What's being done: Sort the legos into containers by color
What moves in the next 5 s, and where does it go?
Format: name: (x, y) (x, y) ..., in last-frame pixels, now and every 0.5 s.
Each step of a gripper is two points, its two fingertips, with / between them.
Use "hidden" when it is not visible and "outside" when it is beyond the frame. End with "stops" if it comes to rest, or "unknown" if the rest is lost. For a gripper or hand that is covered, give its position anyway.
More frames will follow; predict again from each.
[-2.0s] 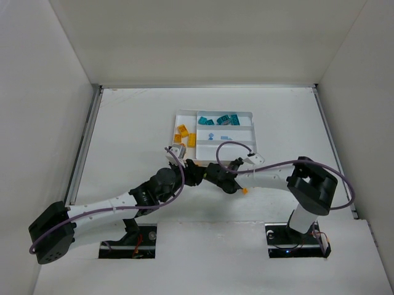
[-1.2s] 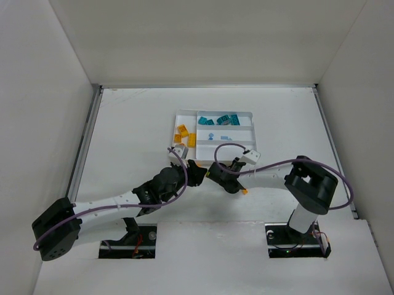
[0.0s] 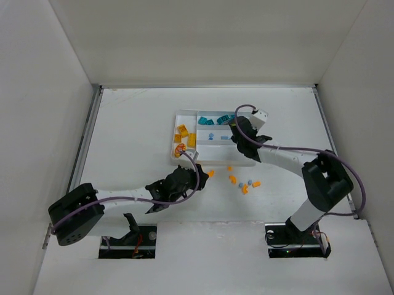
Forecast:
orange curved lego: (210, 174) (210, 174) hidden hidden hidden hidden hidden hidden hidden hidden (211, 153)
robot's left gripper: (202, 173)/(208, 175) (202, 173)/(210, 175) (202, 172)/(212, 175) (207, 171)/(214, 174) (210, 172)/(215, 174) (209, 169)/(214, 171) (204, 145)/(210, 146) (204, 146)/(214, 147) (186, 154)/(193, 154) (172, 167)/(180, 166) (172, 168)/(180, 167)
robot's right gripper: (238, 133)/(240, 134) (232, 129)/(237, 131) (234, 132)/(240, 134) (236, 140)/(243, 142) (241, 144)/(248, 146) (244, 142)/(251, 144) (243, 143)/(248, 145) (239, 147)/(241, 147) (208, 161)/(214, 159) (194, 179)/(206, 172) (193, 172)/(203, 167)

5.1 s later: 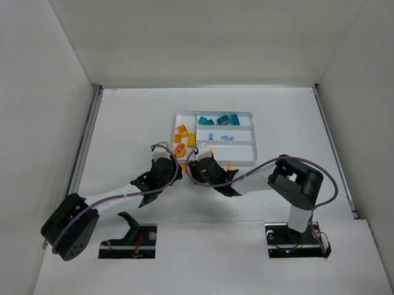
orange round lego: hidden (195, 170) (202, 169) hidden hidden hidden (221, 154) stops
orange lego brick: (185, 167) (185, 167) (185, 168) hidden hidden hidden hidden (187, 175) hidden (209, 158) (209, 158)
robot's left gripper: (172, 168)/(180, 167) (174, 171)/(184, 170) (177, 170)/(188, 169) (179, 167)/(189, 167) (182, 166)/(190, 167) (184, 164)/(191, 165) (185, 163)/(192, 164) (197, 153)/(204, 153) (205, 152)/(211, 153) (202, 151)/(211, 151) (186, 162)/(194, 163)
robot's right gripper: (193, 172)/(203, 167) (194, 174)/(201, 171) (210, 156)/(218, 155) (214, 151)/(226, 149) (216, 156)/(228, 155) (212, 160)/(224, 159) (219, 163)/(226, 163) (222, 167)/(231, 166) (224, 169)/(233, 169) (225, 169)/(233, 169) (225, 168)/(228, 168)

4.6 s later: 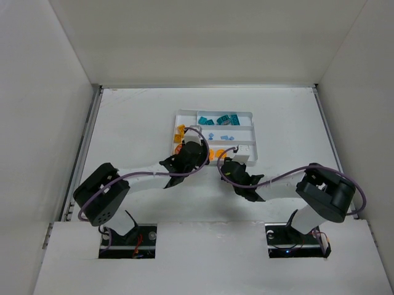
robot's left gripper: (200, 152)/(208, 152) (183, 165)/(191, 166) (180, 171)/(188, 172) (182, 175)/(190, 176) (186, 173)/(189, 173) (204, 151)/(208, 152) (205, 150)/(212, 151) (199, 157)/(206, 158) (201, 169)/(208, 171) (219, 182)/(227, 185) (235, 185)/(243, 189)
robot's right gripper: (224, 168)/(232, 168) (224, 169)/(226, 169) (221, 157)/(223, 157) (221, 152)/(229, 152) (224, 163)/(230, 164) (227, 173)/(237, 173) (228, 179)/(236, 179) (228, 179)/(230, 179) (230, 169)/(232, 169) (235, 150)/(242, 151) (243, 155)/(247, 155)

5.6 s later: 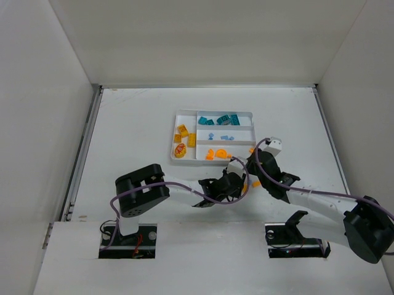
robot's left gripper: (238, 183)/(243, 186) (240, 182)/(244, 185) (240, 183)/(243, 184) (224, 181)/(227, 183) (209, 167)/(213, 168) (204, 161)/(207, 161) (204, 159)/(208, 160) (206, 156)/(210, 156) (209, 148)/(213, 149) (211, 138)/(214, 138) (208, 137)/(214, 138)
robot's right gripper: (247, 159)/(250, 160) (247, 161)/(251, 162) (249, 164)/(253, 165) (249, 170)/(254, 172) (246, 178)/(250, 179) (246, 182)/(251, 183) (246, 184)/(248, 184) (244, 178)/(246, 179) (242, 175)/(244, 175) (239, 172)/(241, 172) (239, 162)/(241, 163)

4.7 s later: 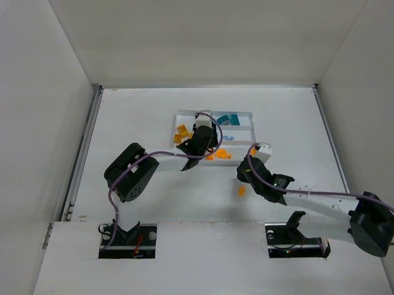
orange curved lego: (241, 191) (241, 191) (241, 191) (241, 191) hidden hidden hidden hidden hidden (199, 176) (200, 174)
robot's left gripper: (208, 134)/(216, 135) (210, 155)/(216, 157) (223, 181)/(232, 185) (230, 192)/(238, 198) (235, 194)/(244, 200) (236, 187)/(244, 193) (240, 187)/(245, 190) (227, 184)/(230, 186) (205, 176)/(208, 177) (196, 171)/(200, 172) (199, 168)/(202, 169)
robot's right gripper: (239, 168)/(240, 168) (241, 148)/(243, 148) (240, 134)/(243, 135) (244, 135)/(248, 136) (247, 150)/(254, 152) (251, 162)/(257, 164) (254, 167)/(259, 170) (253, 177)/(259, 180) (253, 182)/(260, 187) (247, 185)/(250, 187) (246, 180)/(255, 186)

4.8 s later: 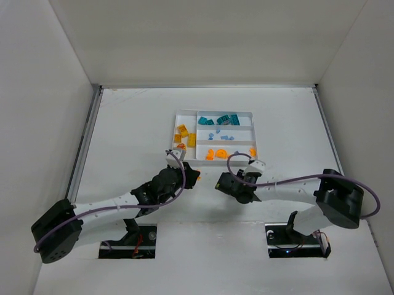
orange curved lego: (198, 175) (203, 173) (199, 170) (191, 164) (192, 164) (196, 160) hidden hidden hidden (207, 133) (207, 134)
robot's left gripper: (195, 170)/(199, 171) (201, 168)/(205, 169) (198, 167)/(201, 168) (188, 160)/(191, 161) (187, 162)/(190, 162) (196, 149)/(199, 149) (206, 125)/(209, 125) (206, 126)/(210, 125) (204, 128)/(210, 128) (199, 134)/(205, 133) (207, 123)/(211, 123)
robot's right gripper: (237, 188)/(243, 191) (254, 179)/(261, 187) (257, 179)/(262, 184) (254, 178)/(255, 180) (231, 183)/(235, 187) (241, 187)/(244, 189) (243, 178)/(249, 181) (246, 174)/(255, 179) (234, 178)/(247, 182) (227, 181)/(239, 184) (228, 178)/(238, 180)

